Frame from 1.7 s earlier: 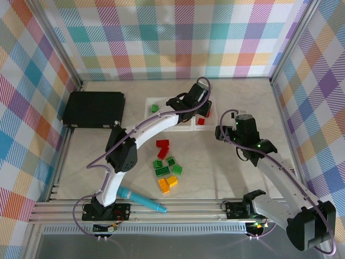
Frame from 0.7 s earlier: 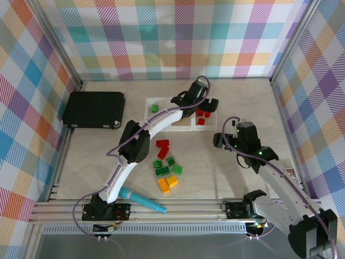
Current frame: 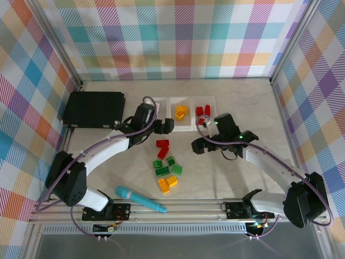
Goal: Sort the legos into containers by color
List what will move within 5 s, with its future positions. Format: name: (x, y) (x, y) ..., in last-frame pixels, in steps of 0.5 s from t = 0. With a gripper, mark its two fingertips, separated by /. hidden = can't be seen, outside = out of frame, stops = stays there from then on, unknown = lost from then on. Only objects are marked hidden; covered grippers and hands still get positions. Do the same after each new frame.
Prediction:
small green lego brick: (177, 169) (177, 169) (175, 169) (174, 169) (175, 170) hidden hidden hidden hidden hidden (184, 163)
robot's left gripper: (152, 119)/(170, 121) (127, 129)/(148, 127) (118, 134)/(138, 130) (110, 136)/(130, 130) (112, 137)/(132, 131) stops
robot's right gripper: (194, 146)/(210, 140) (180, 167)/(187, 150) (179, 171)/(182, 154) (178, 170)/(182, 154) (171, 165)/(179, 151) (171, 174)/(181, 161) (171, 173)/(179, 162) (173, 170)/(180, 161) (180, 165)/(185, 159) (174, 143)/(182, 136) (178, 161)/(191, 154)

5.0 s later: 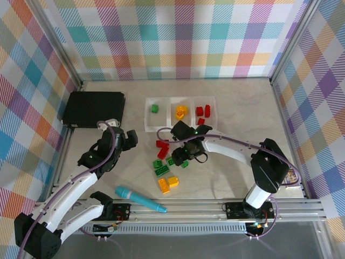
small green lego brick: (184, 163) (184, 163) (184, 163) (182, 157) hidden hidden (162, 116) stops
robot's left gripper: (110, 139)/(130, 133) (110, 139)/(130, 133) (111, 139)/(131, 133) (111, 139)/(131, 134) (114, 140)/(133, 134) (120, 150)/(137, 143) (124, 153)/(140, 146) (135, 157)/(152, 154) (149, 153)/(167, 157) (160, 154)/(176, 155) (163, 158)/(178, 155)
robot's right gripper: (178, 161)/(191, 154) (179, 166)/(191, 159) (178, 165)/(189, 159) (184, 161)/(188, 159) (168, 128)/(173, 125) (157, 117)/(162, 115) (150, 116)/(159, 112) (157, 117)/(168, 113) (178, 130)/(191, 125) (192, 129)/(208, 125) (197, 134)/(213, 130)

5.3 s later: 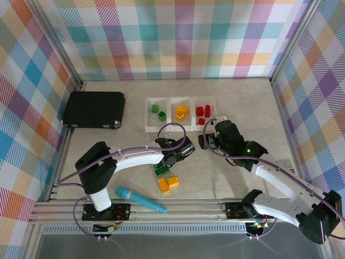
robot's left gripper: (163, 157)/(176, 153) (165, 160)/(176, 157) (168, 159)/(178, 157) (170, 160)/(180, 158) (171, 159)/(177, 158) (171, 145)/(176, 144) (151, 112)/(157, 111) (156, 111)/(161, 111) (152, 112)/(163, 110) (144, 112)/(163, 111) (152, 134)/(170, 137)
robot's right gripper: (203, 136)/(219, 132) (204, 136)/(221, 133) (204, 137)/(221, 133) (204, 137)/(221, 133) (204, 137)/(221, 133) (204, 137)/(221, 134) (205, 137)/(222, 133) (208, 138)/(225, 134) (209, 139)/(226, 135) (207, 140)/(224, 136) (198, 139)/(217, 135)

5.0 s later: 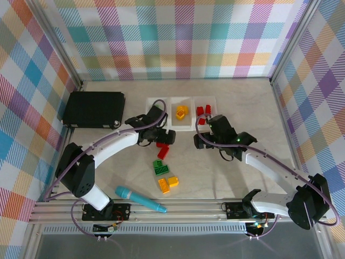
long red lego brick: (163, 153) (163, 153) (163, 153) (163, 153) (171, 146) (188, 130) (203, 117) (207, 115) (204, 119) stops
robot's left gripper: (152, 134)/(170, 138) (154, 145)/(171, 152) (158, 149)/(171, 155) (161, 152)/(170, 155) (169, 147)/(174, 149) (188, 124)/(194, 125) (204, 111)/(209, 111) (202, 106)/(213, 107) (198, 105)/(215, 111) (176, 122)/(190, 134) (155, 134)/(167, 147)
robot's right gripper: (198, 139)/(217, 135) (200, 134)/(220, 132) (201, 133)/(221, 132) (201, 135)/(221, 134) (204, 136)/(223, 135) (208, 134)/(229, 133) (211, 134)/(231, 133) (214, 134)/(234, 134) (214, 135)/(235, 134) (212, 134)/(233, 135) (212, 134)/(232, 135)

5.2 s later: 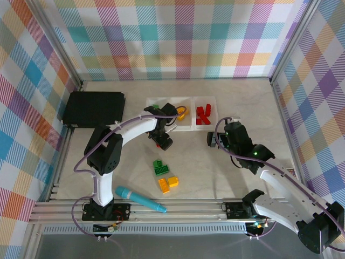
long red lego brick: (162, 143) (162, 143) (163, 144) (166, 142) hidden (204, 113) (204, 114) (203, 115) stops
robot's left gripper: (153, 135)/(164, 146) (157, 138)/(166, 149) (160, 142)/(167, 149) (163, 143)/(167, 147) (185, 117)/(190, 119) (202, 107)/(206, 108) (199, 103)/(213, 105) (194, 101)/(211, 106) (161, 116)/(180, 121) (137, 134)/(157, 135) (124, 144)/(144, 143)
robot's right gripper: (212, 135)/(232, 135) (212, 135)/(232, 135) (212, 135)/(232, 135) (212, 135)/(232, 135) (214, 134)/(235, 135) (222, 136)/(243, 138) (226, 140)/(247, 141) (226, 141)/(247, 143) (217, 140)/(237, 141) (196, 143)/(213, 143) (167, 174)/(186, 170)

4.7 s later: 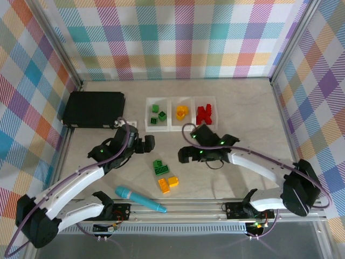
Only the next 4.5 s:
small yellow lego brick: (173, 181) (173, 181) (173, 181) (173, 181) (176, 181) (179, 177) (182, 149) (184, 108) (178, 110) (178, 110)
robot's left gripper: (130, 139)/(150, 138) (121, 146)/(141, 145) (116, 147)/(136, 146) (115, 148)/(135, 147) (115, 149)/(135, 147) (115, 149)/(135, 147) (116, 149)/(137, 147) (119, 151)/(139, 148) (122, 156)/(141, 153) (132, 159)/(151, 156)
robot's right gripper: (182, 157)/(200, 156) (161, 180)/(180, 175) (165, 182)/(181, 176) (168, 180)/(180, 176) (170, 179)/(181, 176) (174, 178)/(182, 176) (179, 146)/(187, 145) (180, 107)/(187, 107) (173, 106)/(183, 105) (174, 110)/(187, 108)

